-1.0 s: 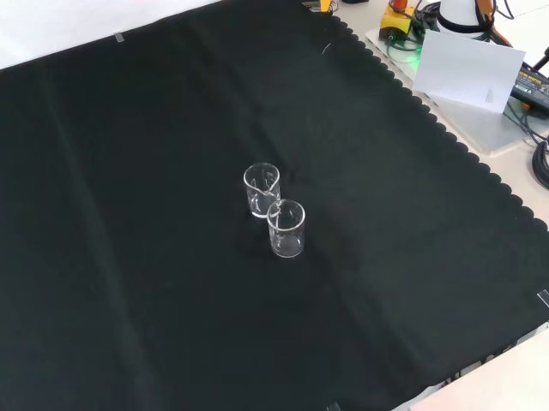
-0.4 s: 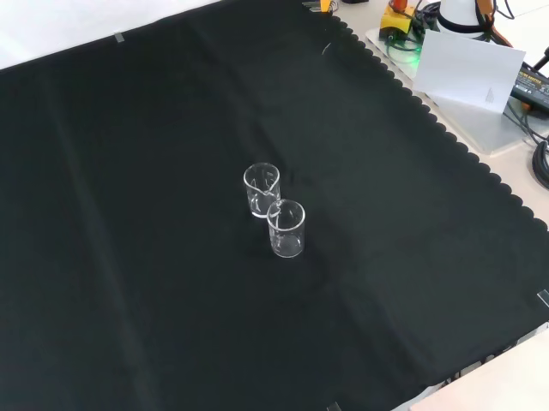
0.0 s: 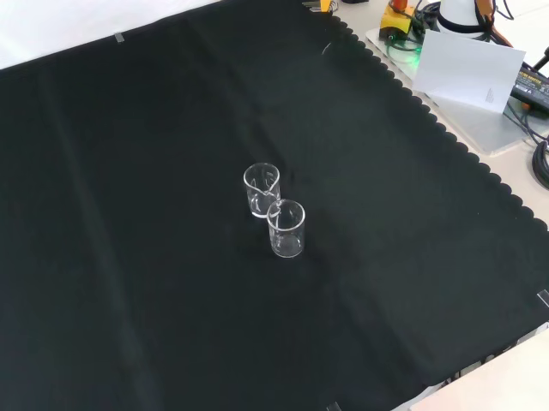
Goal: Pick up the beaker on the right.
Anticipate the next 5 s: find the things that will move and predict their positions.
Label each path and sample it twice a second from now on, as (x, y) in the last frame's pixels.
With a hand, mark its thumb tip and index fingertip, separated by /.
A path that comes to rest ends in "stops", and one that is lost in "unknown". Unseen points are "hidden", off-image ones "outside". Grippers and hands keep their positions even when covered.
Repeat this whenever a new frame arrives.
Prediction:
white robot hand: outside outside (269, 3)/(217, 0) (248, 51)/(193, 41) (244, 79)/(184, 69) (250, 109)/(188, 103) (260, 129)/(198, 129) (271, 139)/(210, 145) (281, 154)/(220, 164) (285, 163)/(224, 174) (289, 172)/(228, 184)

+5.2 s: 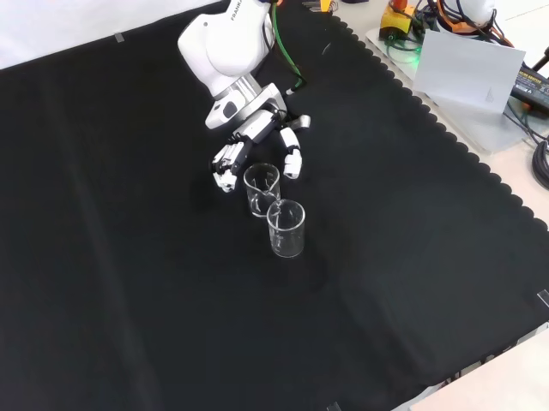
clear glass beaker: (262, 190) (262, 190) (262, 190) (262, 190) (262, 190) (262, 190) (261, 190) (262, 187) (261, 177) (257, 164) (258, 155)
white robot hand: (291, 176)/(230, 187) (287, 180)/(228, 191) (286, 182)/(228, 193) (286, 184)/(229, 194) (285, 187)/(231, 198) (285, 190)/(232, 201) (285, 192)/(235, 204) (285, 190)/(244, 200) (285, 185)/(245, 191) (283, 174)/(239, 177) (284, 165)/(239, 167)

